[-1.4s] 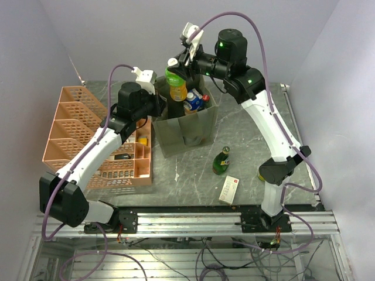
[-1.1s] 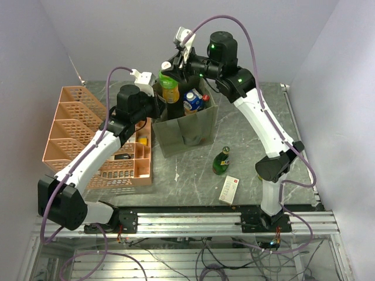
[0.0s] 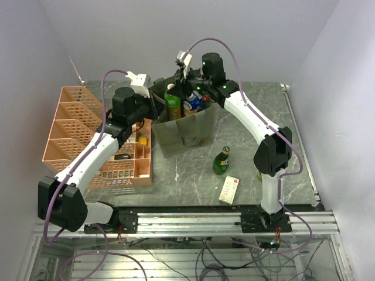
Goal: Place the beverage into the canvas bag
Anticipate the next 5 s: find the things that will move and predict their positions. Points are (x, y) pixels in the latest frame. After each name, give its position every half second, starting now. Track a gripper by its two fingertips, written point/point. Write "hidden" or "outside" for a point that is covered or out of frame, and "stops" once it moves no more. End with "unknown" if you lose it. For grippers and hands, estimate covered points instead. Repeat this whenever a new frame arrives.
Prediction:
robot's right gripper: (168, 91)/(171, 86) (168, 96)/(171, 91) (168, 99)/(171, 94) (168, 100)/(171, 95) (168, 101)/(171, 95) (169, 101)/(172, 94) (168, 101)/(172, 91) (170, 92)/(175, 78) (182, 91)/(189, 74) (208, 103)/(217, 86) (221, 117)/(228, 96)

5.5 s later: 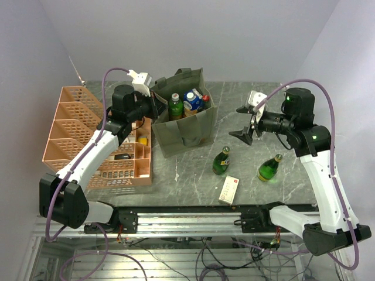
green glass bottle: (221, 162) (221, 162) (221, 162) (221, 162) (221, 162) (223, 152) (208, 128) (191, 112) (179, 94) (172, 93) (167, 102)
robot's left gripper: (168, 106)/(168, 106) (168, 106)/(168, 106) (168, 106)/(168, 106) (167, 106)/(167, 106) (167, 106)/(167, 106) (167, 105)/(167, 105) (165, 105)/(165, 105) (160, 105)/(160, 105) (159, 105)/(159, 105) (157, 106)/(157, 106) (155, 107)/(155, 107)
robot's right gripper: (229, 132)/(236, 111) (234, 142)/(240, 121) (233, 152)/(239, 132) (225, 160)/(229, 143) (221, 156)/(222, 150) (222, 147)/(223, 141) (210, 122)/(212, 115) (194, 103)/(195, 96) (180, 82)/(181, 75) (170, 79)/(173, 74) (163, 83)/(166, 78)

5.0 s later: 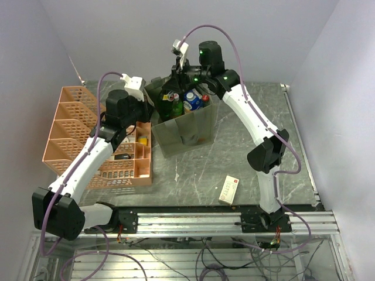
green glass bottle: (167, 103) (165, 112) (165, 114) (165, 115) (165, 117) (165, 120) (166, 122) hidden hidden (170, 121) (170, 121)
robot's right gripper: (162, 87)/(164, 82) (157, 101)/(159, 96) (155, 105)/(157, 101) (154, 107)/(156, 102) (153, 107)/(155, 102) (154, 113)/(156, 108) (155, 117)/(157, 112) (153, 116)/(156, 106) (152, 112)/(157, 98) (167, 92)/(174, 75) (210, 85)/(222, 69)

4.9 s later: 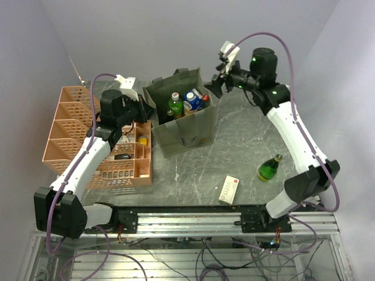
green glass bottle with yellow band: (269, 169) (269, 169) (269, 169) (268, 169) (268, 169) (264, 149) (261, 120) (240, 102) (213, 89) (179, 95) (173, 102)
robot's right gripper: (204, 85)/(216, 68) (249, 117)/(265, 105) (265, 154)/(283, 144) (268, 166)/(280, 159) (271, 161)/(277, 158) (269, 144)/(274, 141) (269, 111)/(275, 108) (239, 83)/(244, 79) (204, 65)/(208, 59) (170, 76)/(173, 70) (163, 87)/(166, 81)

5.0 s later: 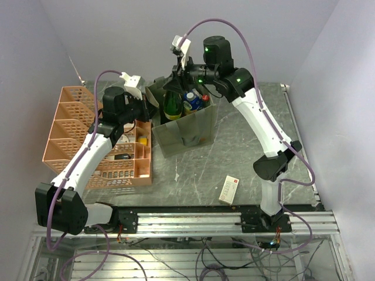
green glass bottle with yellow band: (173, 103) (168, 111) (169, 117) (168, 121) hidden hidden hidden hidden hidden hidden hidden
robot's right gripper: (163, 86)/(166, 81) (161, 95)/(163, 90) (161, 107)/(164, 102) (161, 112)/(163, 107) (163, 119)/(164, 114) (164, 119)/(165, 114) (167, 119)/(168, 114) (164, 121)/(166, 116) (166, 125)/(167, 120) (166, 127)/(167, 122) (164, 129)/(165, 122)

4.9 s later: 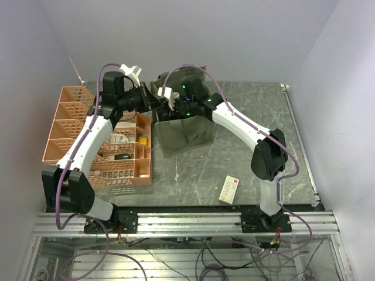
robot's left gripper: (164, 105)/(164, 105) (163, 105)/(163, 105) (163, 105)/(163, 105) (162, 104)/(162, 104) (161, 104)/(161, 104) (154, 101)/(164, 103) (141, 94)/(157, 99) (125, 89)/(145, 95) (111, 90)/(133, 94) (100, 91)/(124, 94) (97, 94)/(121, 97)
robot's right gripper: (164, 129)/(165, 122) (163, 127)/(165, 119) (171, 107)/(174, 97) (206, 84)/(213, 76) (244, 86)/(254, 80) (258, 86)/(270, 80) (259, 88)/(281, 81) (262, 91)/(286, 84) (268, 98)/(293, 94) (272, 103)/(298, 101) (274, 109)/(302, 105)

